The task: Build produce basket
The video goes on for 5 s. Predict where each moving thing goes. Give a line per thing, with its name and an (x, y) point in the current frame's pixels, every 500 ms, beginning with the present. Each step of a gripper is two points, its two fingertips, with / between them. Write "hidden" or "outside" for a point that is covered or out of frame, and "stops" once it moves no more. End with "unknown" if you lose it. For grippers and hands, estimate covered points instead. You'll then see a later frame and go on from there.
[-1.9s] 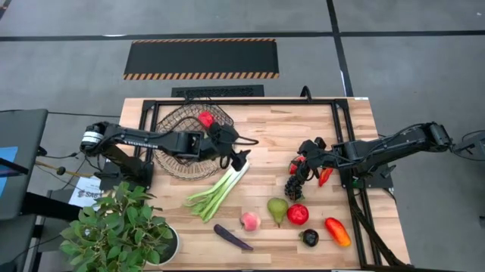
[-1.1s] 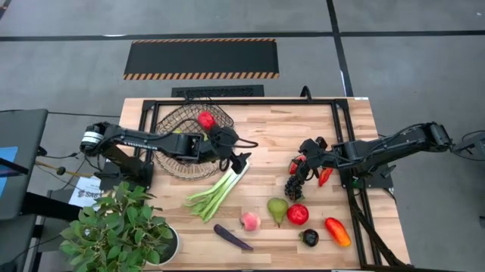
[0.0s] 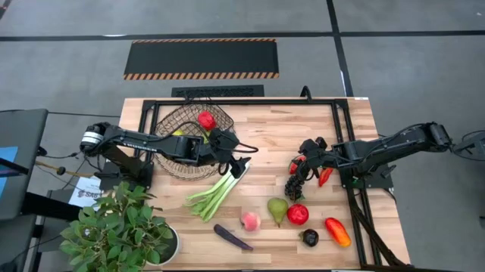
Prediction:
robot's left gripper: (239, 142)/(250, 157) (239, 142)/(250, 158) (239, 141)/(249, 157) (239, 142)/(249, 158) (237, 136)/(249, 152) (237, 130)/(249, 144) (239, 132)/(251, 145) (237, 126)/(250, 137) (238, 108)/(251, 117) (241, 108)/(253, 118) (249, 125)/(257, 136)
robot's right gripper: (291, 161)/(298, 152) (291, 161)/(298, 152) (291, 161)/(298, 152) (291, 161)/(298, 152) (291, 161)/(298, 152) (291, 161)/(298, 152) (291, 161)/(298, 152) (291, 161)/(298, 152) (292, 151)/(300, 143) (294, 143)/(303, 137) (294, 143)/(303, 137)

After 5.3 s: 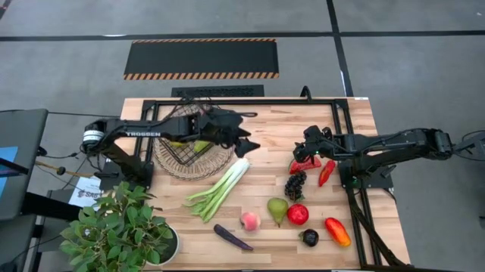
watermelon slice: (305, 163) (305, 163) (305, 163) (305, 163) (305, 163) (305, 163) (305, 163) (305, 163) (291, 161) (270, 157) (266, 156)
robot's left gripper: (251, 138)/(260, 149) (252, 141)/(260, 153) (258, 139)/(263, 151) (259, 138)/(264, 150) (259, 138)/(265, 149) (261, 140)/(266, 150) (255, 152)/(262, 162) (255, 151)/(262, 161) (255, 152)/(262, 163) (255, 151)/(262, 162) (259, 150)/(267, 163)
robot's right gripper: (294, 143)/(303, 137) (284, 140)/(293, 136) (275, 148)/(276, 142) (297, 158)/(291, 148) (297, 167)/(290, 157) (319, 158)/(314, 147) (322, 164)/(328, 155) (312, 172)/(321, 164) (296, 170)/(304, 162) (269, 151)/(276, 143) (299, 139)/(307, 133)

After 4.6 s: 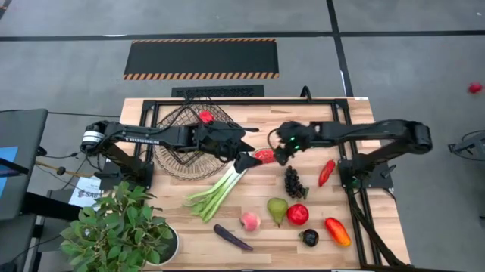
watermelon slice: (265, 156) (266, 156) (266, 156) (271, 154) (276, 151) (281, 148) (254, 130) (225, 112) (203, 115) hidden hidden
robot's left gripper: (254, 149)/(261, 160) (263, 150)/(270, 164) (262, 146)/(269, 159) (258, 151)/(264, 160) (260, 153)/(262, 155) (271, 142)/(273, 145) (260, 118)/(262, 121) (215, 101)/(218, 103) (191, 110)/(195, 112) (180, 132)/(183, 133) (182, 137)/(186, 138)
robot's right gripper: (276, 148)/(284, 139) (302, 137)/(310, 131) (301, 143)/(309, 137) (299, 149)/(306, 142) (298, 149)/(306, 142) (298, 148)/(306, 142) (301, 146)/(308, 140) stops

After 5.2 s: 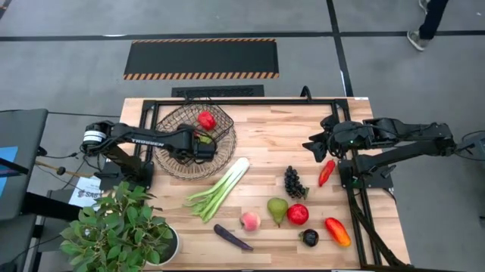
watermelon slice: hidden hidden (206, 148) hidden (198, 140) stops
red bell pepper: (206, 119) (206, 121) (206, 122) (208, 123) (213, 125) (215, 127) stops
green apple: hidden hidden (194, 155) (191, 152) (181, 142) (177, 137) stops
pale green gourd: (203, 141) (202, 146) (199, 153) hidden (211, 144) hidden hidden (210, 147) (210, 147) (210, 147) hidden
robot's left gripper: (179, 140)/(185, 141) (188, 141)/(201, 145) (225, 134)/(236, 142) (223, 159)/(229, 165) (203, 161)/(203, 161) (219, 159)/(224, 164) (235, 156)/(242, 162) (240, 159)/(247, 165) (246, 164)/(252, 170) (252, 167)/(257, 175) (242, 172)/(244, 181)
robot's right gripper: (301, 145)/(308, 139) (301, 146)/(308, 139) (309, 158)/(316, 151) (309, 163)/(316, 155) (309, 163)/(316, 156) (309, 164)/(316, 157) (308, 161)/(314, 153) stops

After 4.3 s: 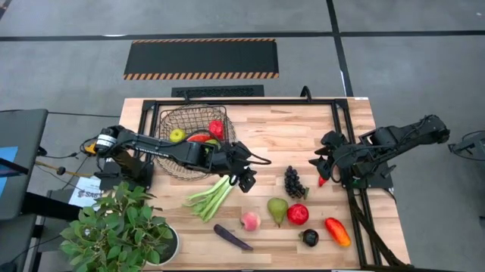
green pear: (277, 210) (277, 210) (277, 210) (277, 210) (277, 210) (277, 210) (277, 210) (277, 210) (276, 210) (270, 209) (268, 196)
red bell pepper: (216, 129) (216, 129) (216, 129) (216, 129) (214, 126) (211, 123) stops
robot's left gripper: (251, 165)/(257, 172) (244, 173)/(247, 182) (239, 168)/(242, 177) (240, 169)/(241, 178) (228, 159)/(230, 168) (222, 146)/(224, 154) (244, 170)/(246, 179) (275, 190)/(273, 208) (285, 202)/(284, 220) (278, 201)/(277, 215) (280, 185)/(280, 198)
robot's right gripper: (308, 163)/(314, 154) (307, 162)/(314, 154) (297, 168)/(305, 160) (293, 170)/(302, 162) (293, 172)/(301, 164) (294, 174)/(301, 166) (305, 191)/(313, 183) (311, 200)/(318, 192) (317, 208)/(323, 198) (317, 207)/(323, 197) (315, 204)/(322, 194)

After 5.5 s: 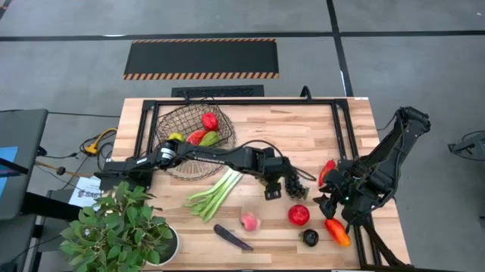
green pear: (266, 178) hidden hidden hidden hidden (199, 134) stops
robot's left gripper: (275, 168)/(278, 181) (249, 131)/(258, 143) (210, 104)/(223, 111) (193, 108)/(207, 110) (185, 113)/(198, 113) (182, 113)/(197, 113) (215, 115)/(228, 120) (246, 150)/(255, 161) (265, 179)/(272, 192) (290, 200)/(295, 216) (286, 205)/(292, 220)
robot's right gripper: (313, 200)/(319, 191) (313, 199)/(319, 190) (312, 198)/(319, 188) (312, 197)/(319, 188) (310, 195)/(318, 186) (311, 194)/(318, 185) (311, 194)/(318, 185) (312, 195)/(318, 186) (313, 197)/(320, 188) (317, 204)/(323, 194) (317, 213)/(324, 202)

